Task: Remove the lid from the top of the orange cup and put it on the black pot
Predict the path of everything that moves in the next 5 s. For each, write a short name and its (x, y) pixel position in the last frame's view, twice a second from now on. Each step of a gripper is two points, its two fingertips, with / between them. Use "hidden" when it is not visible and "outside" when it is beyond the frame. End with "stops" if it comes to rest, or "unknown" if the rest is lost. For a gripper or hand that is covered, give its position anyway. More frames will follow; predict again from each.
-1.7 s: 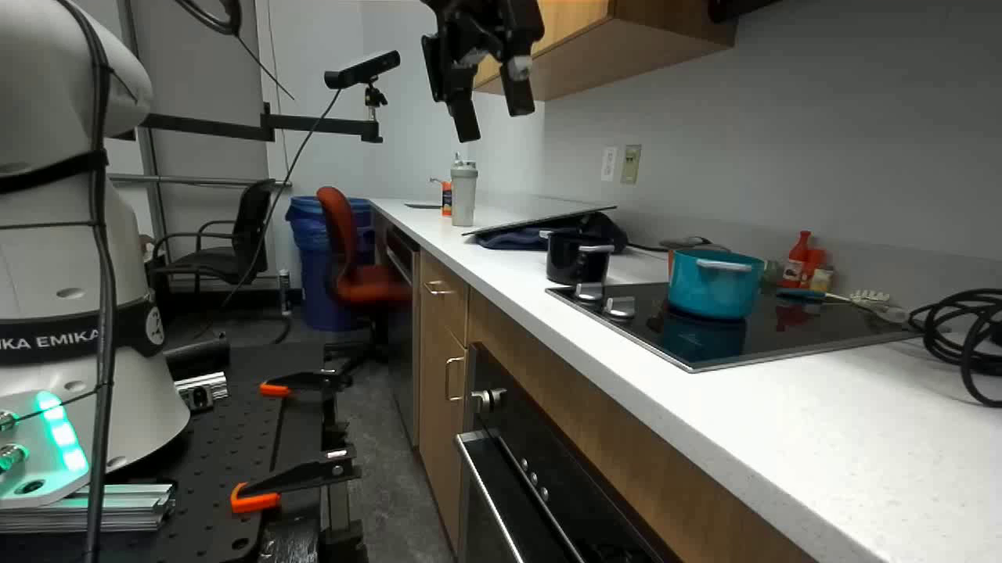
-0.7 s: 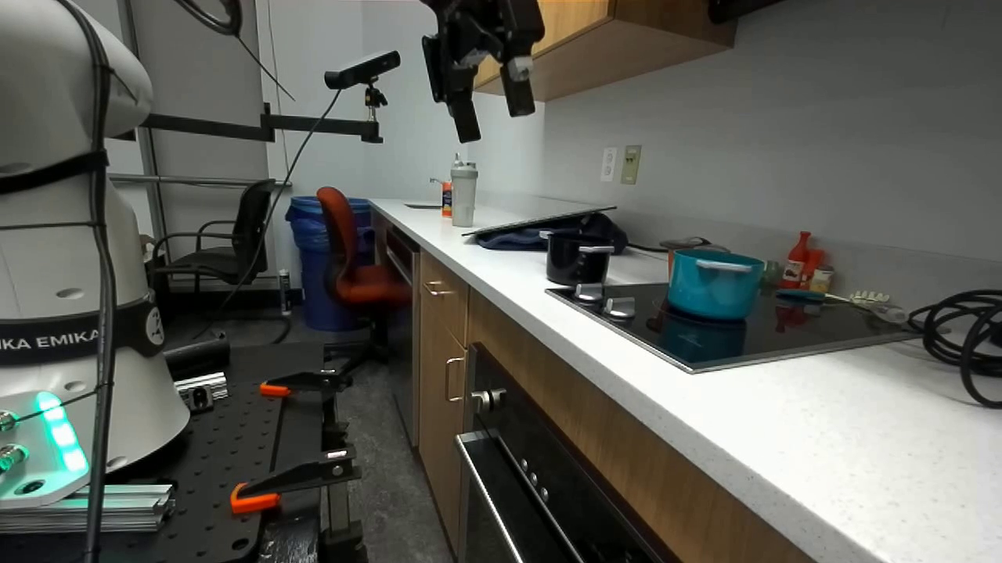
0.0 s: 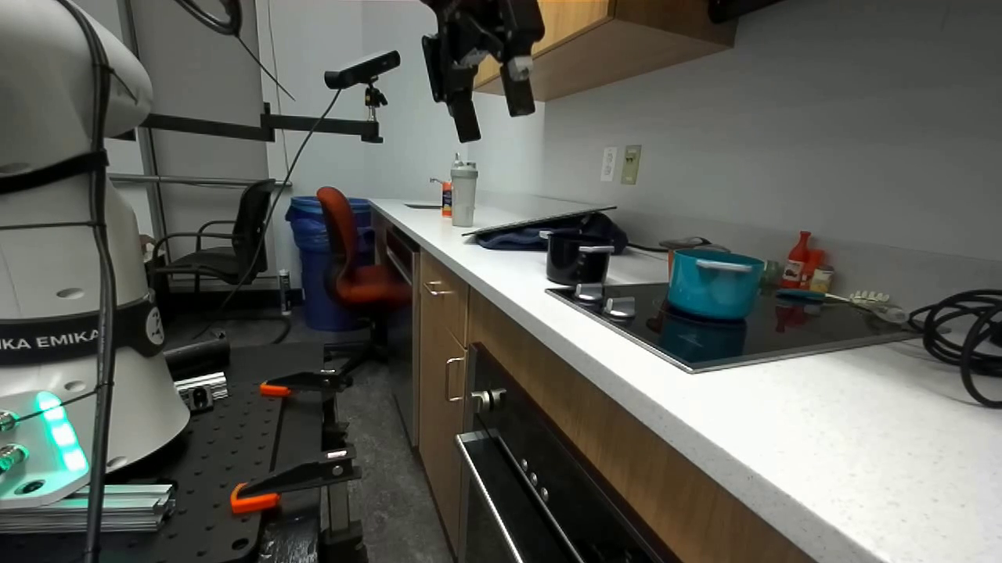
gripper: (522, 117)/(474, 141) (522, 117)/(474, 141) (471, 144)/(435, 155) (430, 165)/(401, 171) (430, 165)/(401, 172) (433, 166)/(404, 173) (480, 155)/(451, 168) (504, 153)/(473, 167) (506, 161)/(476, 175) (555, 161)/(521, 176) (608, 158)/(571, 174)

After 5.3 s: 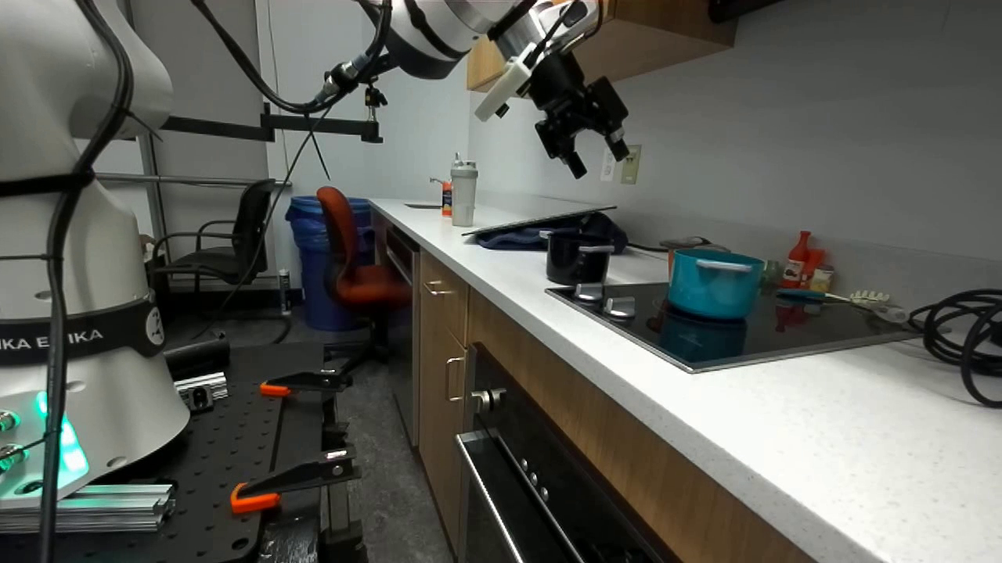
gripper: (622, 159)/(584, 175) (620, 160)/(583, 176) (645, 155)/(605, 172) (670, 163)/(630, 176) (674, 197)/(637, 203) (704, 202)/(667, 206) (706, 208)/(669, 209) (705, 210)/(668, 211) (705, 218)/(669, 218) (711, 222)/(674, 221) (708, 233)/(673, 230)

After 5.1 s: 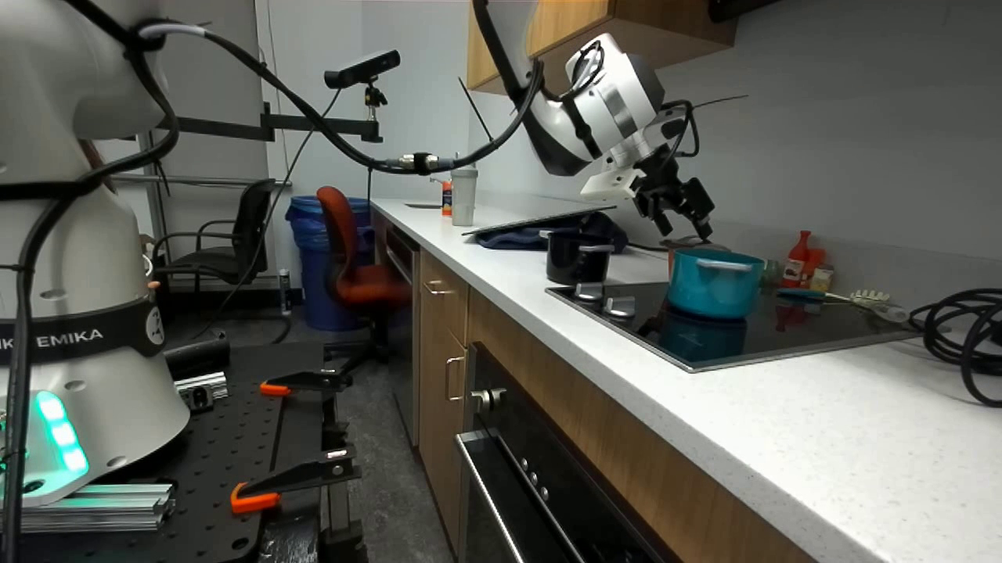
grey pot lid: (695, 246) (700, 246) (704, 246) (705, 233) (696, 222) (667, 220) (638, 217) (610, 212) (592, 208) (581, 219) (581, 220)
gripper: (705, 235)/(670, 232) (704, 238)/(680, 235) (707, 237)/(702, 237) (707, 230)/(701, 230) (703, 212)/(698, 212) (665, 216)/(660, 216) (641, 210)/(636, 210) (612, 205)/(607, 205) (595, 201)/(591, 201) (581, 214)/(577, 214) (582, 215)/(578, 215)

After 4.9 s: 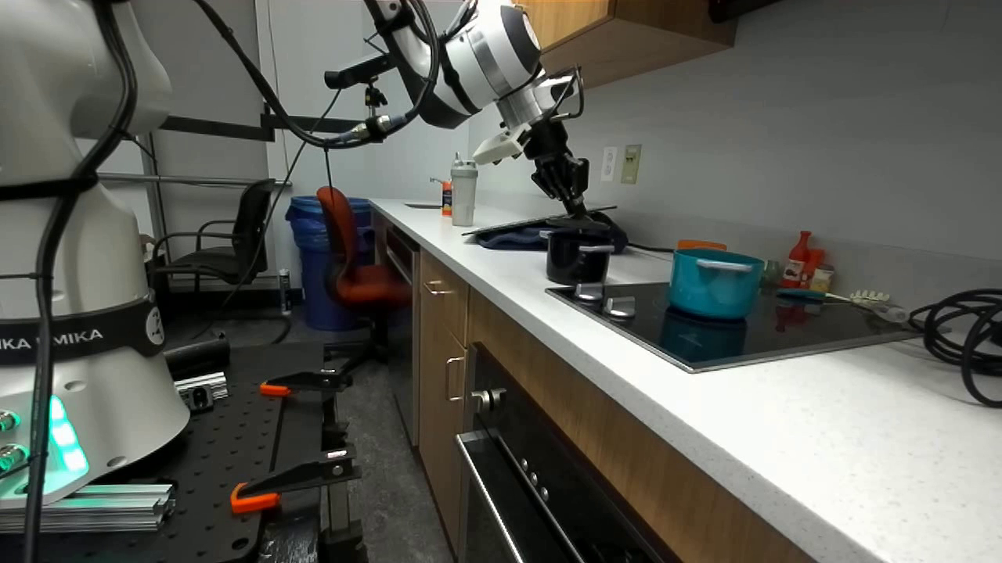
gripper: (581, 215)/(577, 215) (589, 213)/(584, 213) (593, 212)/(588, 213) (591, 219)/(586, 219) (596, 219)/(576, 219) (602, 213)/(569, 214) (618, 200)/(583, 205) (607, 182)/(574, 191) (575, 133)/(546, 152) (562, 84)/(536, 115) (561, 72)/(536, 106)

